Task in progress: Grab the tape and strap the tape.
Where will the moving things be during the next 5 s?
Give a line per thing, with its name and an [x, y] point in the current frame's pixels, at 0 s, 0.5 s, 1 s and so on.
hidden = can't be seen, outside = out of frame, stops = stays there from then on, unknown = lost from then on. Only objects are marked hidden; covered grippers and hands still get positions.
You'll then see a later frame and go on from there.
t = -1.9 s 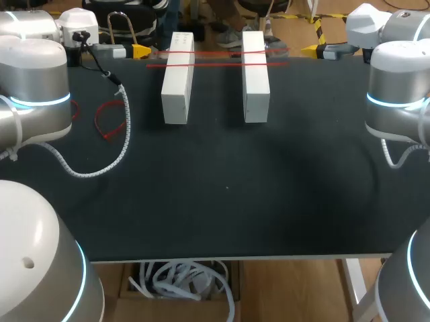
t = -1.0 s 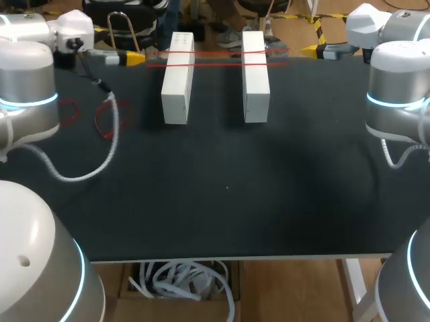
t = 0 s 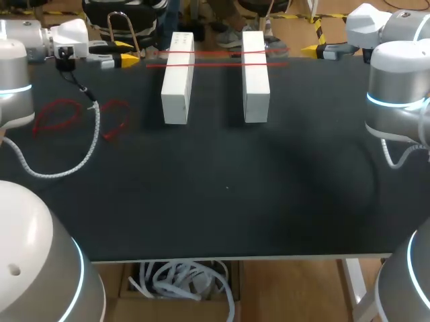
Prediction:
red zip tie: [218, 65] [218, 65] [218, 65] [218, 65] [218, 65] [218, 65] [218, 65] [218, 65] [218, 65] [220, 67] [226, 61]
robot's left gripper: [131, 53] [139, 56] [145, 58] [147, 62] [147, 63] [144, 66] [147, 65] [147, 65] [148, 66] [149, 65] [156, 52]

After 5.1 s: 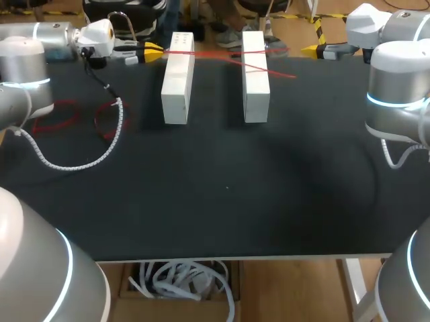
red zip tie: [228, 60] [241, 47] [258, 27] [268, 22] [269, 22] [265, 19] [264, 14] [268, 17] [280, 12] [286, 12] [291, 12]
robot's left gripper: [158, 51] [177, 32] [192, 20] [199, 16] [200, 14] [194, 11] [195, 14] [196, 15] [212, 15] [217, 13] [219, 14]

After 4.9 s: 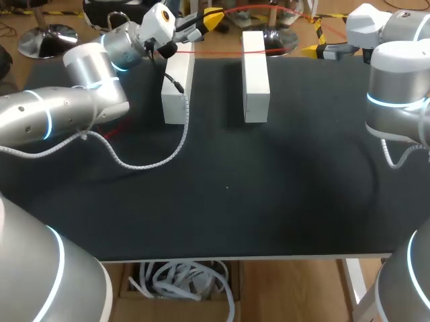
robot's right gripper: [324, 36] [324, 36] [324, 36] [324, 36] [329, 34] [330, 42] [331, 56] [336, 55] [350, 47] [350, 38] [359, 29]

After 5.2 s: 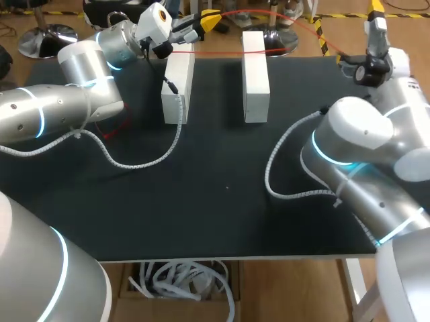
red zip tie: [289, 17] [289, 17] [289, 17] [289, 17] [289, 17] [290, 15] [290, 14] [290, 14] [291, 10] stops
robot's right gripper: [354, 29] [353, 35] [346, 34] [347, 34] [350, 33] stops

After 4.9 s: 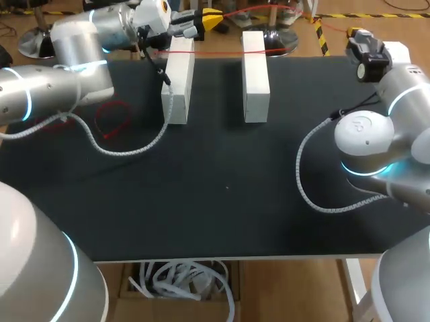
red zip tie: [292, 9] [294, 4] [296, 2] [301, 1] [311, 3] [315, 2] [315, 1] [316, 1] [321, 1] [345, 38] [343, 39]
robot's left gripper: [218, 15] [220, 13] [226, 12] [236, 18] [254, 18] [257, 11] [261, 12] stops
robot's right gripper: [350, 34] [350, 34] [350, 34] [350, 34] [350, 34] [350, 34] [350, 34] [350, 34] [365, 30] [381, 20] [379, 12]

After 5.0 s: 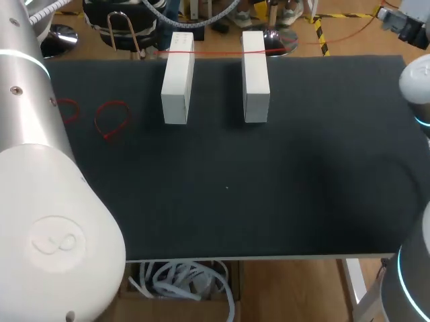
red zip tie: [343, 39] [340, 38] [336, 44] [332, 47] [327, 52] [320, 57] [317, 60] [309, 59] [301, 59] [296, 59] [291, 59]
robot's right gripper: [379, 12] [377, 7] [364, 8] [353, 16] [356, 17] [336, 19] [329, 18] [322, 15] [314, 9] [311, 6] [304, 7]

